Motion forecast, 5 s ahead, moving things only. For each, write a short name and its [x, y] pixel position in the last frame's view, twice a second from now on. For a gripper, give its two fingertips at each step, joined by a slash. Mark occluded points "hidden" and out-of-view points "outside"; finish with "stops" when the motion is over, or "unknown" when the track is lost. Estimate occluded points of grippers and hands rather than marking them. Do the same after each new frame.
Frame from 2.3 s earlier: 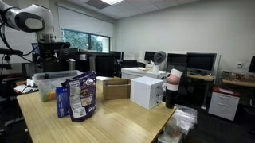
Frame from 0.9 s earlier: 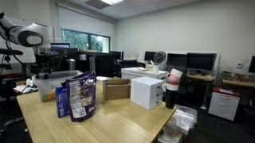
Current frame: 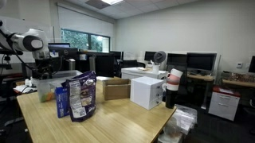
translucent bottle with dark nozzle: [47, 86] [47, 86] [48, 86] [48, 86] [53, 82] [59, 76] [64, 72] [69, 68] [74, 64] [77, 62] [76, 66]
gripper: [51, 79]/[40, 83] [51, 79]/[41, 83] [52, 84]/[43, 88] [52, 86]/[46, 88] [59, 80]/[52, 81] [63, 77]/[55, 77] [67, 73]/[59, 74] [73, 68]/[65, 69] [79, 64]/[70, 65] [83, 63]/[73, 64] [82, 67]/[72, 68]

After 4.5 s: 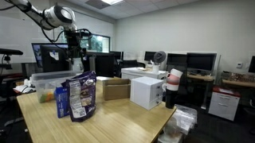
translucent bottle with dark nozzle: [77, 62] [76, 66] [74, 72] [70, 79] [65, 85] [61, 88] [58, 90] [57, 92] [56, 94] [55, 97] [55, 97]
gripper: [83, 63]/[73, 64] [82, 67]/[72, 68] [80, 72]/[70, 74] [76, 79]/[65, 81] [73, 84]/[63, 86] [71, 88]/[60, 90] [70, 90]/[58, 92] [68, 92]/[57, 94] [67, 94]/[55, 96] [64, 96]/[52, 98] [63, 97]/[52, 98]

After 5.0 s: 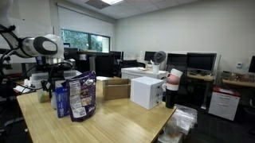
gripper: [63, 97]/[52, 98] [63, 97]/[52, 98] [63, 97]/[52, 98] [63, 97]/[51, 99] [65, 96]/[49, 98] [66, 95]/[49, 97] [68, 91]/[51, 93] [67, 85]/[51, 86] [66, 79]/[49, 80] [67, 75]/[51, 76] [65, 73]/[52, 75]

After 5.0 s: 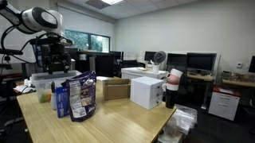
gripper: [65, 73]/[52, 75] [64, 72]/[54, 75] [66, 71]/[61, 72] [72, 69]/[70, 69] [74, 69]/[73, 69] [74, 69]/[73, 69] [76, 68]/[75, 68] [80, 63]/[73, 63] [78, 61]/[68, 61] [75, 61]/[62, 59] [71, 62]/[58, 60]

